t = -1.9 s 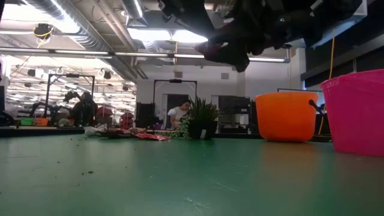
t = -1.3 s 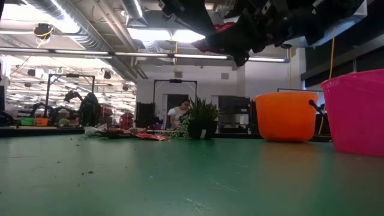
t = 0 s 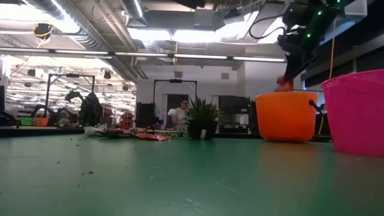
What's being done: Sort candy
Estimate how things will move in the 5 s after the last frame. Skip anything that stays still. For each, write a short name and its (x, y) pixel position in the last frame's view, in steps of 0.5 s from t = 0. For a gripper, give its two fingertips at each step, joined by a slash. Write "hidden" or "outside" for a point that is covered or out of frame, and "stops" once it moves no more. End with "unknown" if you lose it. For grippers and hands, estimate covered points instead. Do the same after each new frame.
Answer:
red candy packet: (152, 137) (152, 137) (152, 137) (152, 137) (153, 136) (167, 111) (190, 69) (206, 52) (218, 51) (230, 49) (263, 67)
robot's left gripper: (197, 4)/(204, 3) (179, 53)/(184, 54) (167, 98)/(172, 97) (159, 126)/(167, 128) (152, 137)/(159, 138) (159, 129)/(159, 129) (200, 57)/(200, 57) (204, 42)/(205, 42) (203, 38)/(204, 38) (194, 28)/(200, 28) (156, 31)/(162, 32)
robot's right gripper: (283, 79)/(286, 79) (270, 57)/(274, 62) (270, 10)/(267, 19) (270, 9)/(267, 19) (269, 12)/(266, 21) (268, 10)/(265, 19) (248, 18)/(245, 29) (209, 36)/(210, 45) (203, 38)/(202, 43) (215, 44)/(215, 44) (270, 55)/(270, 55)

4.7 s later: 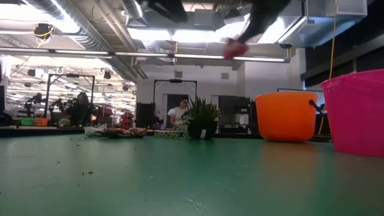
red candy packet: (235, 49) (282, 79) hidden hidden hidden hidden hidden hidden hidden hidden hidden
dark brown candy packet: (115, 133) (115, 133) (115, 133) (115, 133) (115, 133) (116, 133) (119, 133) (120, 133) (120, 133) (120, 133) (109, 94)
robot's left gripper: (180, 21)/(186, 21) (154, 34)/(160, 36) (159, 60)/(165, 61) (145, 97)/(151, 96) (121, 123)/(128, 124) (115, 136)/(122, 139) (126, 125)/(130, 126) (125, 118)/(129, 120) (123, 129)/(129, 131) (119, 139)/(122, 140) (114, 107)/(115, 107)
robot's right gripper: (235, 42)/(235, 42) (281, 70)/(281, 70) (284, 81)/(286, 82) (277, 60)/(280, 64) outside/(281, 3) outside/(280, 5) stops

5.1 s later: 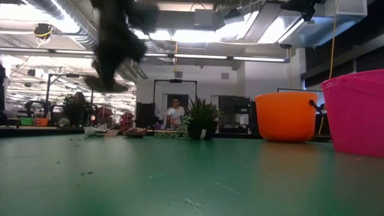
silver-wrapped candy: (95, 131) (95, 131) (95, 131) (95, 131) (95, 131) (95, 131) (95, 131) (95, 131) (92, 111) (54, 45) hidden
robot's left gripper: (108, 91)/(109, 89) outside outside (19, 7)/outside (90, 78)/(95, 77) (90, 113)/(103, 113) (92, 131)/(107, 133) (94, 136)/(101, 137) (94, 122)/(94, 122) (65, 32)/(65, 32) outside
robot's right gripper: outside/(280, 6) outside/(280, 6) outside/(280, 6) outside/(275, 9) outside/(267, 0) outside outside/(260, 3) outside/(259, 6) stops

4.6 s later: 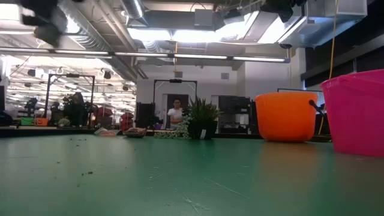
reddish-brown candy packet: (135, 132) (135, 132) (135, 132) (135, 132) (135, 132) (135, 132) (135, 132) (132, 131) (121, 49) hidden hidden
robot's left gripper: (49, 21)/(49, 21) outside outside outside (122, 49)/(124, 45) (138, 106)/(145, 109) (139, 129)/(144, 134) (140, 133)/(142, 136) (129, 49)/(129, 49) outside outside
robot's right gripper: outside/(261, 8) outside/(260, 8) outside/(259, 6) outside/(251, 6) outside/(239, 6) (247, 1)/(242, 12) (247, 5)/(243, 14) stops

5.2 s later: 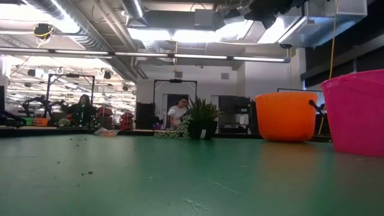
orange candy in clear wrapper: (107, 132) (107, 132) (107, 132) (107, 132) (107, 132) (107, 132) (108, 132) (115, 121) (164, 45) (213, 13) (232, 5)
robot's left gripper: outside outside (141, 2)/outside (162, 55)/(167, 52) (145, 100)/(153, 100) (117, 118)/(126, 120) (109, 134)/(117, 137) (112, 133)/(112, 133) (172, 51)/(172, 51) outside outside
robot's right gripper: (249, 7)/(245, 17) (249, 6)/(244, 16) (249, 7)/(245, 16) (256, 11)/(251, 20) (265, 16)/(259, 24) (267, 14)/(261, 22) (267, 14)/(261, 22) (267, 14)/(261, 22) (262, 6)/(257, 14) (262, 3)/(255, 12) (245, 4)/(237, 14)

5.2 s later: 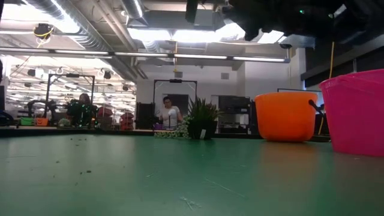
orange candy in clear wrapper: (232, 4) (232, 2) (228, 5) (196, 139) (178, 145) (170, 148) (171, 148) (174, 146) (182, 127) (194, 88) (205, 48)
robot's left gripper: outside outside outside outside outside (195, 89)/(192, 85) (175, 123)/(158, 127) (171, 153)/(155, 162) (178, 121)/(177, 122) (200, 39)/(200, 40) (203, 39)/(203, 40)
robot's right gripper: outside/(224, 10) (222, 10)/(221, 11) (233, 9)/(233, 9) (265, 33)/(265, 33) (289, 39)/(288, 39) (285, 29)/(280, 33) (286, 27)/(278, 35) (284, 24)/(276, 33) (276, 9)/(268, 19) (232, 7)/(225, 21) (213, 14)/(205, 34)

